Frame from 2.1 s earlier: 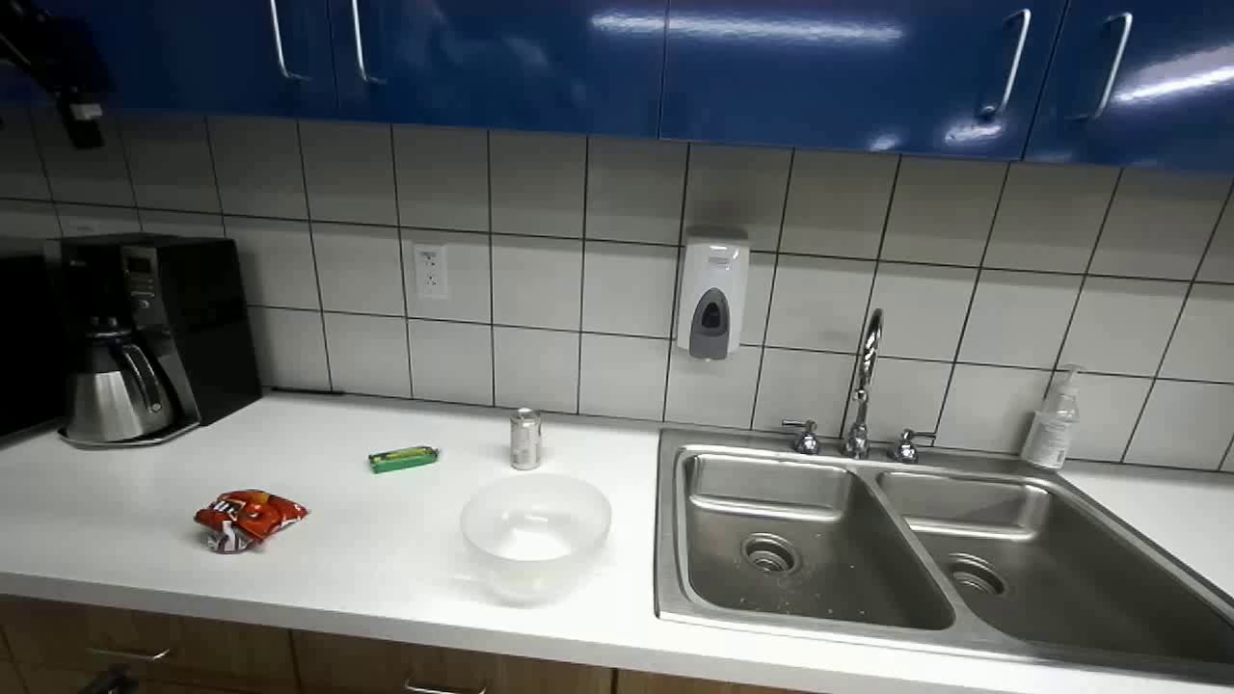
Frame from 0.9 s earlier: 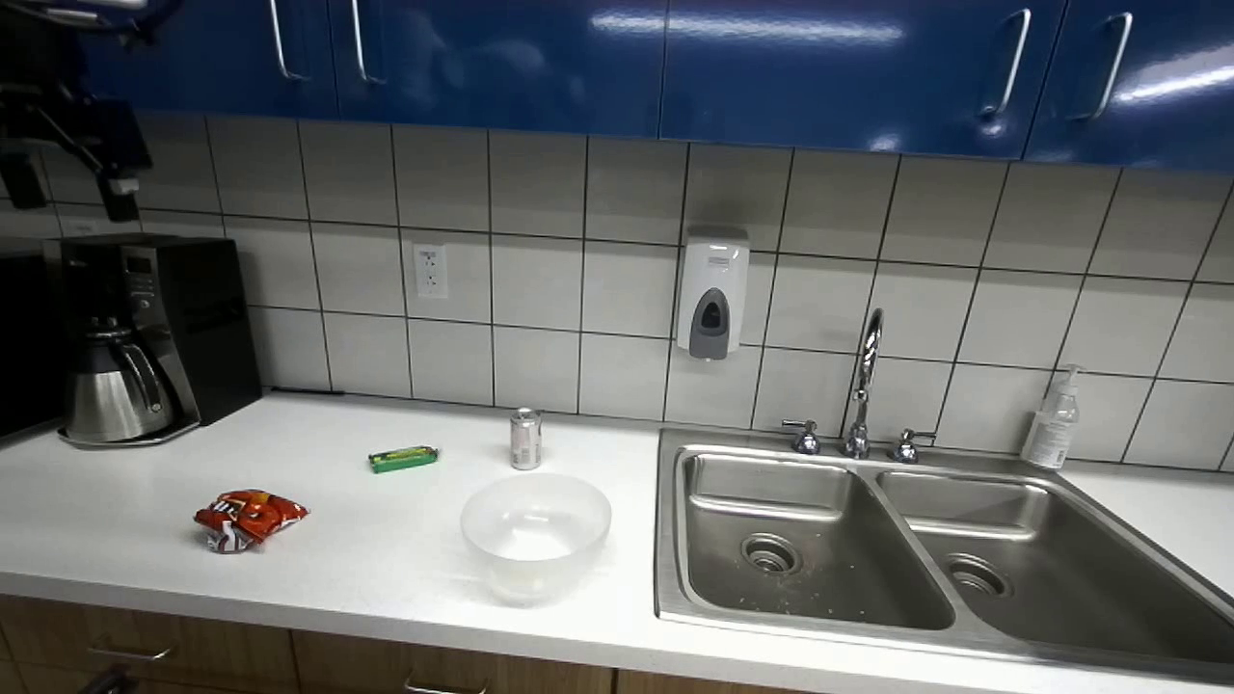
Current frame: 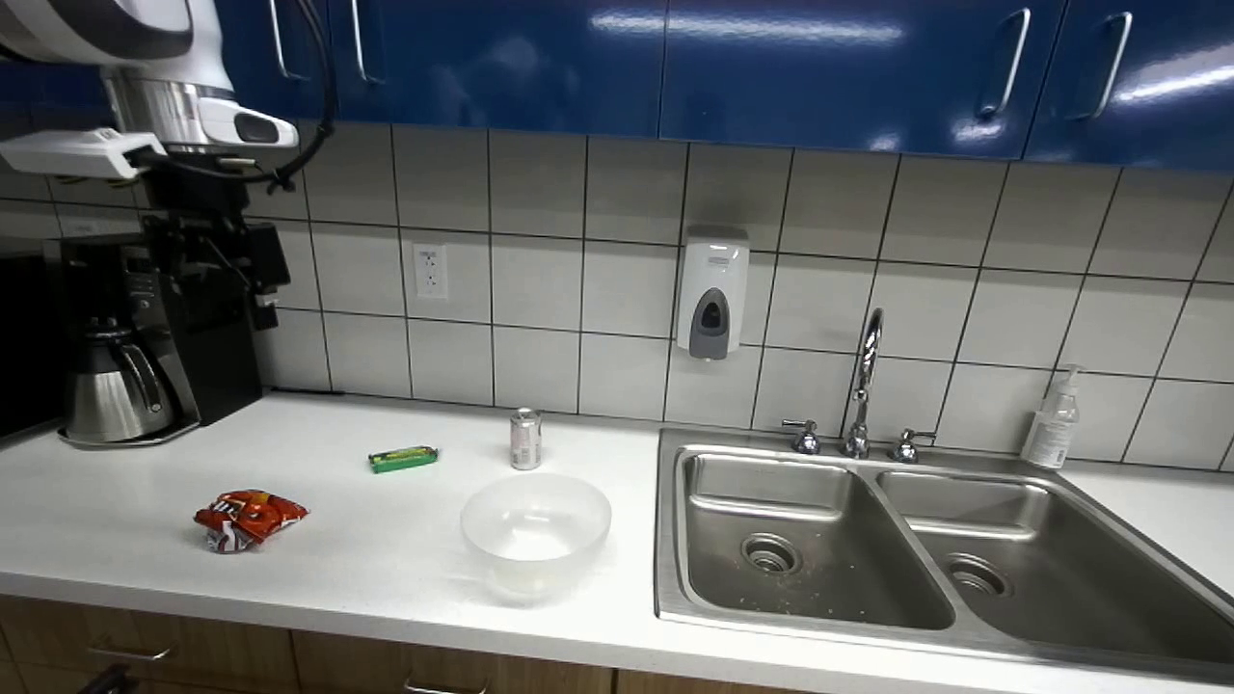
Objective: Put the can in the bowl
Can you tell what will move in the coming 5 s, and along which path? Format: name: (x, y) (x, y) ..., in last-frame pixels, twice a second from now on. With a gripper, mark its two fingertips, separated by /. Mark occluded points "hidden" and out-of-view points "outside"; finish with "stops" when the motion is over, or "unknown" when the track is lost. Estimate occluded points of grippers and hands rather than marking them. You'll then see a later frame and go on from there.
gripper: (269, 326)/(204, 318) (347, 367)/(289, 357) (405, 381)/(346, 376) (466, 398)/(408, 396) (489, 409)/(432, 409) (515, 412)/(462, 413) (537, 422)/(487, 421) (547, 418)/(501, 416) (543, 416)/(498, 412) (544, 420)/(500, 415) (548, 431)/(504, 427)

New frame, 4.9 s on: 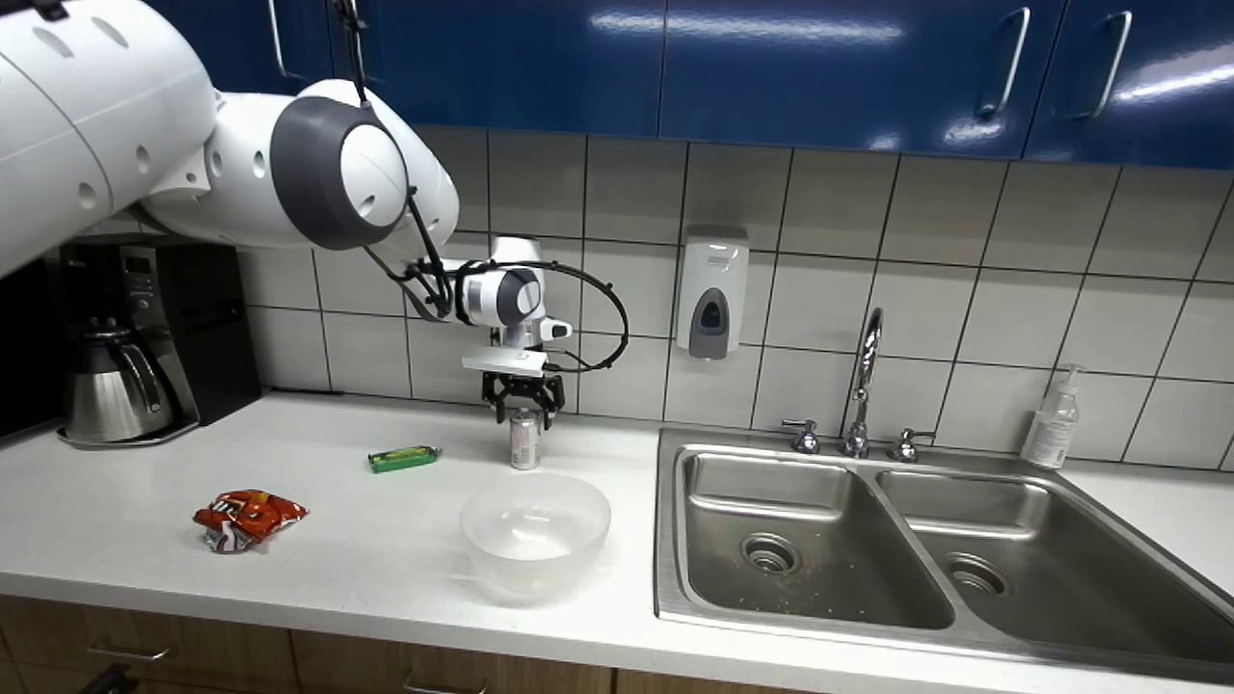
silver soda can: (524, 438) (524, 438) (525, 436) (526, 427) (515, 419) (505, 411) (502, 406) (517, 409) (526, 431) (531, 462) (535, 493)
gripper: (547, 428)/(503, 424) (542, 435)/(510, 432) (541, 435)/(512, 432) (544, 422)/(515, 419) (535, 406)/(505, 403) (519, 393)/(487, 391) (521, 404)/(487, 400) (536, 402)/(501, 398) (562, 424)/(526, 418) (564, 459)/(526, 452) (557, 487)/(520, 480)

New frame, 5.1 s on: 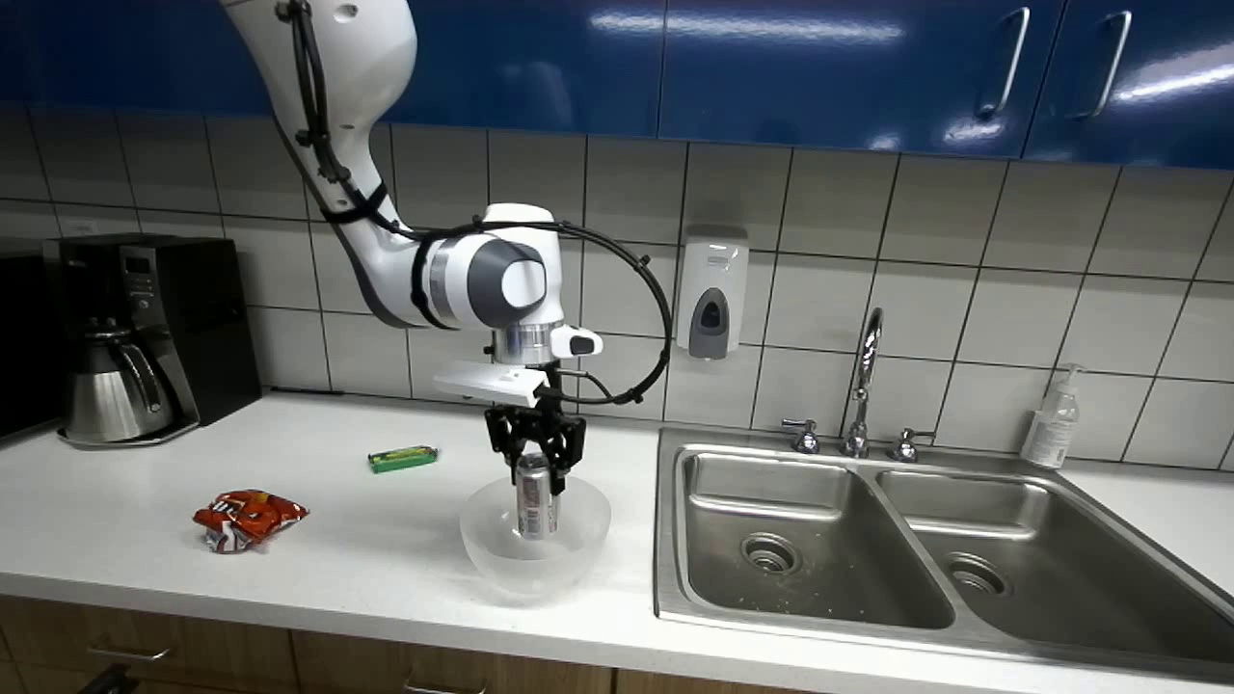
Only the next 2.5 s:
silver soda can: (536, 497) (538, 509) (541, 521) stops
gripper: (558, 491)/(521, 484) (559, 514)/(523, 507) (561, 519)/(525, 512) (571, 510)/(518, 500) (567, 473)/(512, 463) (552, 458)/(497, 448)

